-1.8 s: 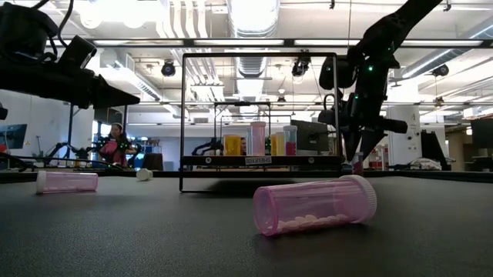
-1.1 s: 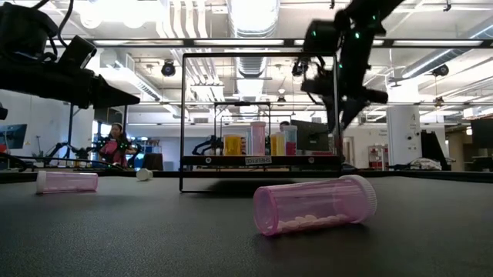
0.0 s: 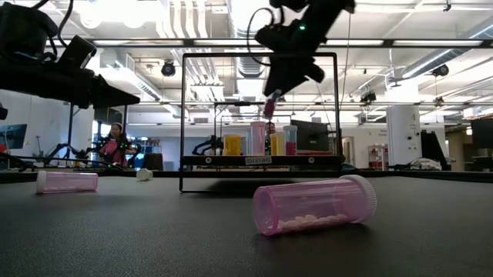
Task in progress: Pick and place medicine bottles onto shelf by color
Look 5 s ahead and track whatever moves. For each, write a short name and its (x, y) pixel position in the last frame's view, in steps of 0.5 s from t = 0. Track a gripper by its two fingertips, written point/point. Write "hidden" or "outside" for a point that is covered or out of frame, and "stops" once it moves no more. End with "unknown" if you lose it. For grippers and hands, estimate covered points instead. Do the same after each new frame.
blue bottle with red pills: (270, 106) (247, 96) (235, 117) (227, 131) (224, 138) stops
right gripper: (266, 95)/(277, 98) (242, 85)/(253, 87) (229, 106)/(240, 106) (222, 122)/(233, 121) (218, 130)/(230, 128) (219, 134)/(231, 132) (218, 136)/(230, 133) (219, 131)/(232, 130) (235, 105)/(245, 108) (291, 82)/(302, 86) (339, 86)/(349, 94)

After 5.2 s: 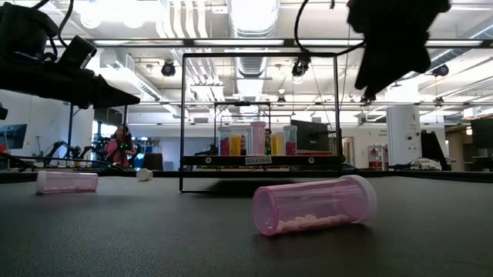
pink bottle with white pills: (315, 205) (315, 205) (315, 205) (315, 205) (315, 205) (315, 205) (315, 205) (315, 205) (317, 205) (338, 205) (398, 188)
right gripper: (358, 88)/(367, 99) (410, 59)/(415, 77) (460, 42)/(459, 73) (440, 9)/(488, 51) (364, 58)/(372, 68) (312, 88)/(320, 96) (290, 129)/(300, 136) (258, 177)/(288, 197) (274, 201)/(306, 228) (323, 211)/(356, 238) (404, 194)/(432, 212)

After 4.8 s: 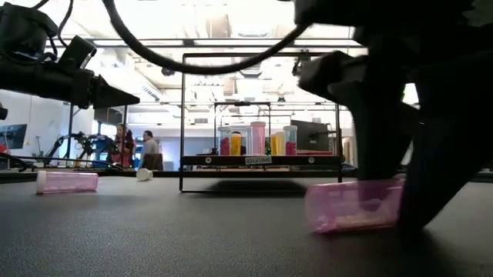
pink bottle with white pills: (367, 205) (445, 164) (439, 187) (434, 200) (434, 200) (434, 200) (434, 200) (439, 201) (449, 205) (413, 203) (387, 202)
right gripper: (370, 209)/(408, 233) (456, 171)/(468, 181) (456, 191)/(464, 202) (442, 197)/(470, 212) (414, 122)/(490, 122) (393, 124)/(469, 133) (411, 159)/(465, 165) (405, 175)/(458, 182) (405, 184)/(467, 192) (360, 185)/(431, 189) (326, 166)/(391, 170)

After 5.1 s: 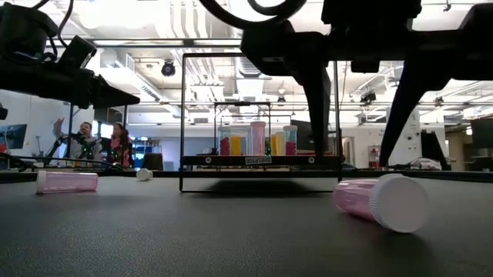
pink bottle with white pills: (383, 202) (384, 202) (381, 201) (378, 201) (375, 200) (350, 96) (373, 16) (340, 28) (338, 71) (335, 86) (316, 106)
right gripper: (320, 161)/(383, 165) (344, 163)/(426, 172) (344, 179)/(416, 184) (344, 194)/(405, 197) (344, 209)/(395, 209) (334, 127)/(374, 130) outside outside (332, 73)/(335, 74) (328, 87)/(331, 88) (309, 107)/(311, 108)

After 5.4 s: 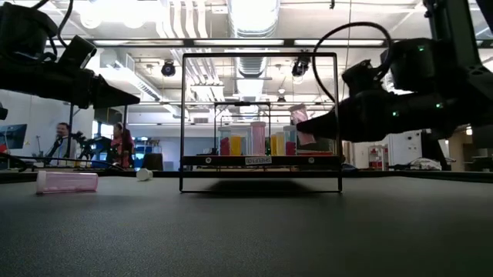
pink bottle with white pills: (302, 125) (297, 132) (295, 137) (290, 143) (283, 149) (283, 149) (283, 149) (283, 149) (283, 149) (280, 149) (277, 149)
right gripper: (297, 125)/(298, 127) (292, 133)/(293, 134) (290, 137)/(292, 139) (291, 138)/(292, 140) (292, 140)/(294, 142) (301, 145)/(304, 148) (315, 133)/(320, 135) (307, 107)/(317, 107) (297, 123)/(310, 123) (284, 141)/(296, 143) (282, 144)/(292, 148)

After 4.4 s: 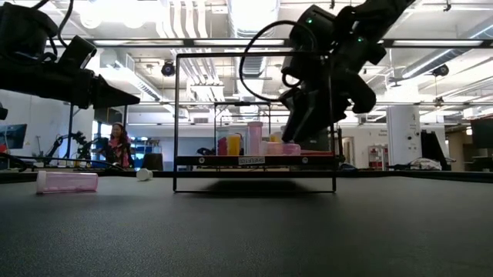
pink bottle with white pills: (280, 149) (278, 149) (276, 149) (277, 147) (308, 136) (356, 146) (376, 162) (389, 178) stops
right gripper: (284, 140)/(297, 142) (282, 143)/(293, 147) (281, 147)/(291, 152) (286, 146)/(292, 151) (321, 133)/(325, 136) (370, 144)/(375, 145) (392, 163)/(395, 164) (405, 183)/(408, 185) (393, 175)/(396, 177) (384, 169)/(387, 172) (384, 175)/(387, 179)

